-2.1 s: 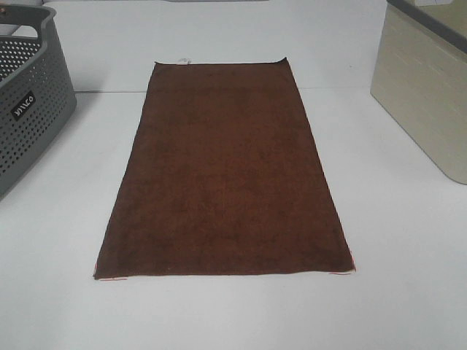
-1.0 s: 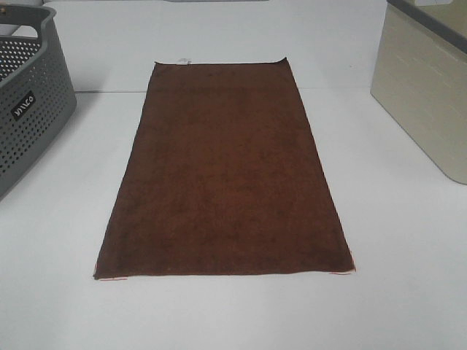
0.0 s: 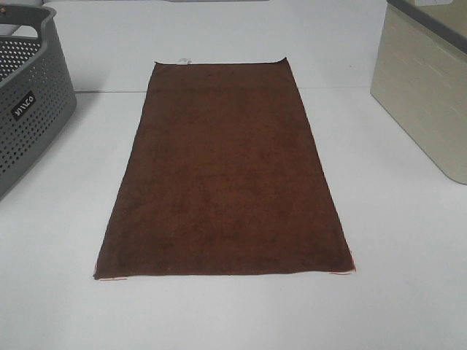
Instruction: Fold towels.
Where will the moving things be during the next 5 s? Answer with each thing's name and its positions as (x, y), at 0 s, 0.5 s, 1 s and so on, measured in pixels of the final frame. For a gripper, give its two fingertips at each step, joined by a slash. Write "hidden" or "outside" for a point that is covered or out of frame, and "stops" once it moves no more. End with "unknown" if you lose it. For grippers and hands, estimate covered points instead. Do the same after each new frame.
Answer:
left gripper: outside outside outside outside outside (21, 197)/(0, 222) (56, 211)/(25, 236) (101, 228)/(57, 254) (120, 226)/(82, 249) (127, 232)/(123, 237) (123, 231)/(122, 235)
right gripper: outside outside outside outside outside (440, 231)/(466, 259) (395, 229)/(433, 254) (338, 226)/(392, 247) (315, 219)/(362, 243) (312, 232)/(320, 239) (327, 232)/(329, 237)

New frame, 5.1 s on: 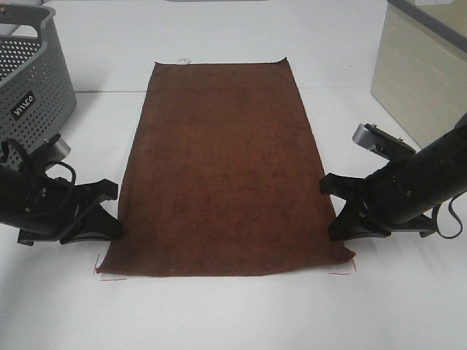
brown towel: (223, 178) (223, 202) (223, 221) (222, 180) (222, 148) (223, 131) (223, 127) (223, 131) stops
left gripper: (123, 230)/(121, 235) (102, 262)/(100, 268) (82, 290)/(80, 297) (108, 191)/(106, 196) (134, 108)/(132, 113) (152, 63)/(149, 67) (153, 65)/(147, 71) (163, 71)/(141, 83) (174, 72)/(138, 89) (168, 85)/(130, 103) (150, 110)/(109, 128)
right gripper: (329, 232)/(331, 237) (345, 264)/(348, 270) (358, 288)/(361, 295) (327, 189)/(330, 194) (304, 110)/(307, 115) (298, 77)/(301, 81) (294, 79)/(301, 82) (286, 85)/(308, 89) (280, 94)/(316, 102) (285, 110)/(323, 122) (292, 120)/(331, 132)

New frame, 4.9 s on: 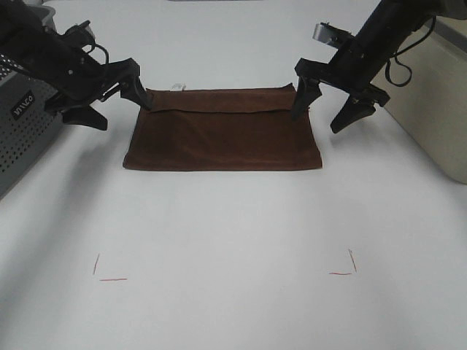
brown towel: (223, 131) (223, 131) (223, 131) (223, 133) (224, 139) (224, 144) (222, 141) stops
left gripper: (150, 106)/(107, 125) (152, 119)/(115, 135) (155, 132)/(123, 145) (155, 146)/(129, 154) (143, 159)/(130, 163) (133, 165)/(129, 166) (130, 143)/(127, 146) (131, 128)/(123, 133) (141, 124)/(116, 134) (150, 123)/(112, 138) (150, 131)/(127, 142)
right gripper: (293, 117)/(333, 130) (290, 127)/(328, 138) (288, 136)/(322, 145) (289, 145)/(318, 153) (304, 153)/(319, 157) (316, 156)/(320, 156) (314, 133)/(318, 135) (309, 119)/(318, 122) (297, 120)/(321, 128) (288, 118)/(325, 129) (290, 110)/(330, 120)

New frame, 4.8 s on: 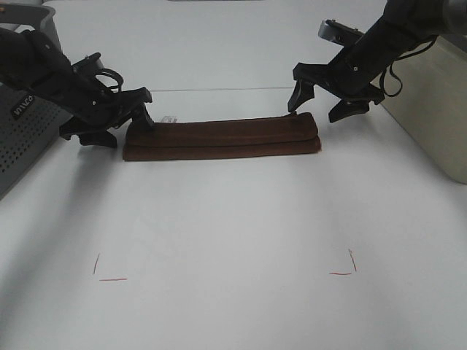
brown towel: (222, 139) (218, 139) (184, 135) (213, 132) (223, 134) stops
left gripper: (153, 128)/(117, 144) (143, 132)/(138, 137) (121, 97)/(117, 100) (208, 85)/(202, 89) (260, 72)/(225, 97) (211, 18)/(173, 45) (190, 25)/(151, 46) (187, 27)/(148, 47) (162, 21)/(116, 34) outside outside
right gripper: (290, 110)/(330, 120) (290, 110)/(330, 120) (292, 105)/(334, 114) (304, 70)/(350, 79) (299, 74)/(344, 85) (244, 64)/(276, 92) (200, 82)/(228, 111) (227, 103)/(256, 128) (265, 98)/(302, 118) (317, 60)/(369, 77) (414, 74)/(441, 85)

